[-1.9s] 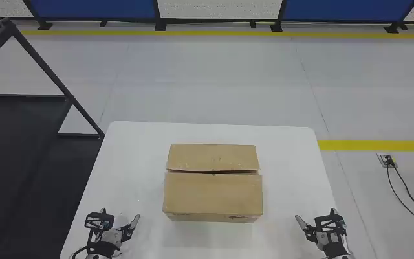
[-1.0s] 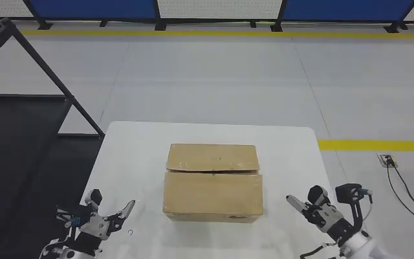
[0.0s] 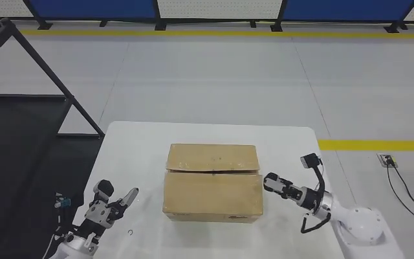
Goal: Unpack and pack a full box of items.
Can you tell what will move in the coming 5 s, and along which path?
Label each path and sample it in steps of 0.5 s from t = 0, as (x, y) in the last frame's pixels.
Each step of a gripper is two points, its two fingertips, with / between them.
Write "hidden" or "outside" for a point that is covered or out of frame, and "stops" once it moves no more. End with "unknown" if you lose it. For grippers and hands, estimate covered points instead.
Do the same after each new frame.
robot's left gripper: (105, 182)/(138, 190) (111, 184)/(143, 196) (136, 200)/(166, 229) (143, 203)/(172, 230) (145, 200)/(175, 225) (147, 199)/(176, 223) (146, 197)/(176, 219) (145, 198)/(175, 220) (144, 200)/(175, 222) (116, 192)/(147, 204) (109, 195)/(140, 204)
robot's right gripper: (266, 183)/(265, 179) (288, 213)/(262, 197) (274, 246)/(261, 225) (272, 214)/(263, 209) (254, 164)/(251, 185) (239, 129)/(239, 146) (240, 121)/(240, 140) (233, 106)/(238, 129) (231, 105)/(236, 130) (209, 146)/(221, 167) (190, 157)/(202, 178)

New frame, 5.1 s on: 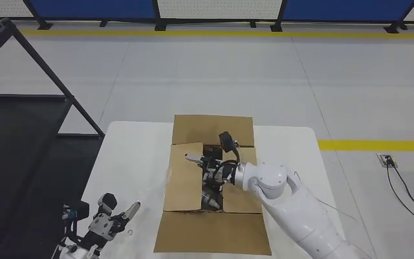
robot's left gripper: (109, 195)/(140, 205) (117, 191)/(153, 209) (118, 186)/(157, 200) (102, 194)/(139, 197) (105, 198)/(140, 199) (67, 180)/(111, 180) (87, 146)/(131, 163) (157, 143)/(188, 165) (170, 149)/(184, 152) (203, 169)/(223, 162) (207, 174)/(226, 163)
robot's right gripper: (187, 154)/(197, 175) (169, 144)/(175, 168) (148, 157)/(156, 179) (192, 138)/(182, 157) (225, 133)/(209, 152) (233, 136)/(216, 155) (274, 137)/(251, 153) (313, 143)/(285, 155) (309, 152)/(280, 157) (319, 172)/(292, 170) (316, 173)/(289, 171)

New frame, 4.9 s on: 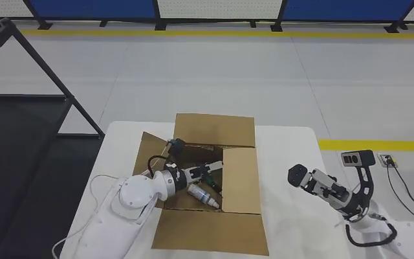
cardboard box: (212, 182) (213, 181) (213, 181) (213, 181) (213, 181) (219, 181) (221, 180) (219, 181) (214, 183) stops
small white bottle: (203, 196) (204, 196) (204, 196) (204, 196) (204, 196) (209, 196) (213, 194) (213, 192) (207, 196) (202, 200) hidden
robot's left gripper: (203, 173)/(222, 162) (223, 173)/(243, 162) (234, 159)/(252, 152) (253, 155)/(274, 152) (212, 167)/(229, 161) (227, 175)/(247, 171) (224, 177)/(243, 172) (220, 176)/(238, 170) (223, 178)/(241, 172) (237, 172)/(256, 172) (260, 173)/(285, 178)
robot's right gripper: (316, 174)/(290, 171) (319, 180)/(292, 175) (310, 207)/(284, 189) (290, 234)/(268, 204) (282, 223)/(265, 201) (279, 224)/(263, 203) (274, 192)/(271, 185) (261, 181)/(267, 184) (260, 199)/(260, 197) (292, 202)/(278, 189) (336, 238)/(304, 206)

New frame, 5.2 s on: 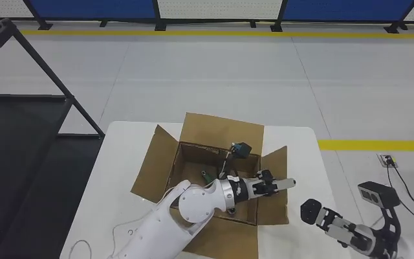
robot's left gripper: (270, 177)/(295, 182) (275, 176)/(300, 180) (274, 178)/(299, 181) (226, 146)/(238, 147) (127, 145)/(119, 148) (104, 156)/(83, 155) (104, 156)/(83, 155) (104, 156)/(83, 155) (85, 156)/(60, 148) stops
robot's right gripper: (331, 233)/(302, 206) (314, 232)/(294, 210) (304, 239)/(287, 215) (299, 208)/(291, 201) (286, 196)/(284, 198) (274, 188)/(275, 181) (208, 183)/(232, 168) (205, 184)/(230, 168) (187, 195)/(216, 166) (180, 198)/(208, 169) (181, 200)/(206, 171)

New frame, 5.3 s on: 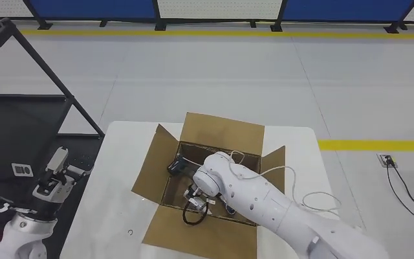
small white bottle: (197, 201) (205, 199) (208, 199) (209, 198) (210, 196) (200, 186) (220, 176) (289, 175) (313, 188) (306, 190) (304, 191)
robot's left gripper: (87, 157)/(61, 149) (86, 156)/(60, 147) (86, 156)/(59, 148) (86, 155)/(60, 148) (86, 155)/(61, 149) (91, 154)/(67, 148) (100, 152)/(76, 146) (108, 151)/(86, 145) (118, 150)/(101, 145) (121, 152)/(107, 148) (118, 153)/(104, 149)
robot's right gripper: (186, 200)/(205, 177) (190, 199)/(201, 185) (192, 197)/(203, 184) (197, 204)/(212, 184) (202, 203)/(211, 191) (196, 189)/(201, 182) (212, 176)/(219, 168) (279, 166)/(290, 163) (305, 186)/(315, 186) (297, 185)/(306, 186) (299, 187)/(306, 189)

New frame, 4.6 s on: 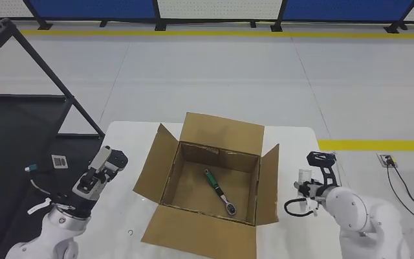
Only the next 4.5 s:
robot's left gripper: (120, 153)/(106, 148) (119, 154)/(105, 150) (117, 152)/(102, 149) (110, 149)/(92, 144) (93, 146)/(68, 141) (87, 152)/(56, 148) (83, 153)/(48, 148) stops
robot's right gripper: (297, 184)/(305, 185) (298, 189)/(306, 190) (295, 188)/(313, 190) (299, 170)/(325, 177) (266, 173)/(305, 157) (210, 186)/(245, 160) (203, 194)/(233, 171) (206, 196)/(235, 174) (211, 197)/(227, 184) (216, 195)/(222, 191)

